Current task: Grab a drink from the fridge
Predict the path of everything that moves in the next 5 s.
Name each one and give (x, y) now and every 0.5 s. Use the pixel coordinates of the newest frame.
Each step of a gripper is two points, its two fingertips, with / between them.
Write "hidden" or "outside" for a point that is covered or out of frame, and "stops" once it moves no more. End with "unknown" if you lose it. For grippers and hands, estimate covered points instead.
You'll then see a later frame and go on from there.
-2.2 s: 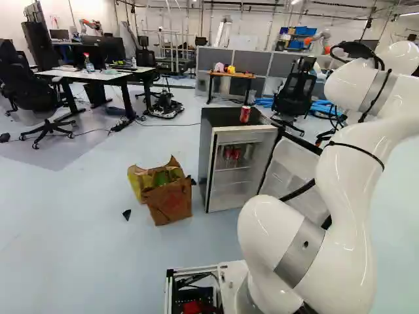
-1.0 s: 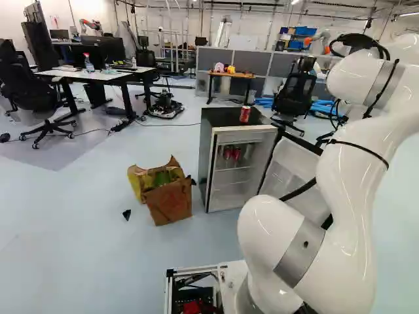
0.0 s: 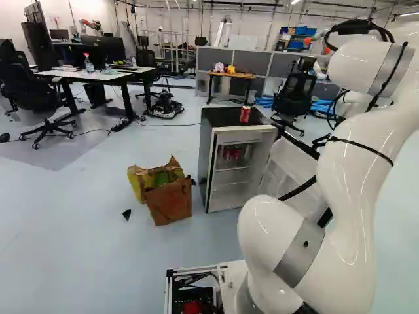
black mini fridge door: (295, 188) (289, 189) (282, 191) (272, 191) (264, 190) (258, 188) (255, 186) (254, 186) (252, 185) (249, 183) (247, 182)
robot's right gripper: (311, 155)/(337, 173) (307, 157)/(333, 175) (300, 159)/(327, 178) (293, 162)/(321, 180) (287, 166)/(317, 183) (281, 171)/(313, 183) (275, 172)/(307, 179) (270, 170)/(301, 172) (266, 166)/(294, 164) (260, 163)/(287, 160) (253, 161)/(279, 156)

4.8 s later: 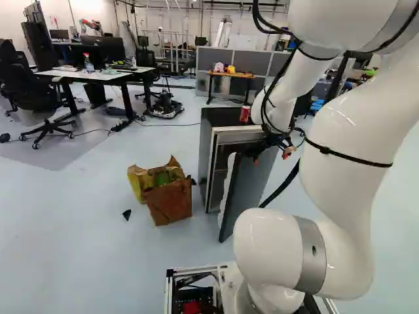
black mini fridge door: (247, 183) (245, 181) (244, 179) (243, 178) (243, 176) (242, 174) stops
robot's right gripper: (256, 162)/(282, 158) (250, 159)/(275, 154) (245, 156)/(269, 151) (239, 153)/(263, 148) (235, 150)/(258, 146) (231, 147)/(254, 146) (229, 146)/(252, 146) (229, 145)/(252, 145) (228, 143)/(251, 143) (229, 145)/(252, 146) (229, 146)/(253, 146)

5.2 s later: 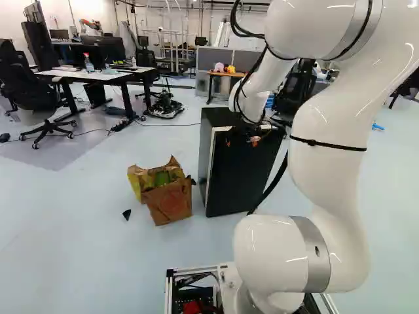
robot's right gripper: (229, 144)/(252, 145) (228, 140)/(251, 140) (229, 142)/(253, 143) (231, 141)/(255, 142) (230, 129)/(254, 129) (230, 116)/(253, 116) (230, 111)/(253, 112) (233, 109)/(256, 111) (234, 112)/(256, 114) stops

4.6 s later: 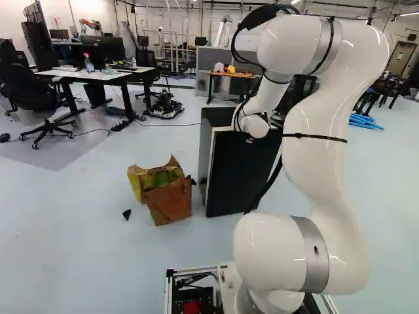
robot's right gripper: (236, 113)/(258, 115) (236, 111)/(257, 114) (237, 111)/(255, 114) (242, 111)/(250, 112) (243, 105)/(252, 107) (244, 103)/(252, 105) (242, 104)/(251, 105) (239, 105)/(248, 106) (234, 110)/(243, 111) (229, 119)/(238, 119) (225, 129)/(235, 130)

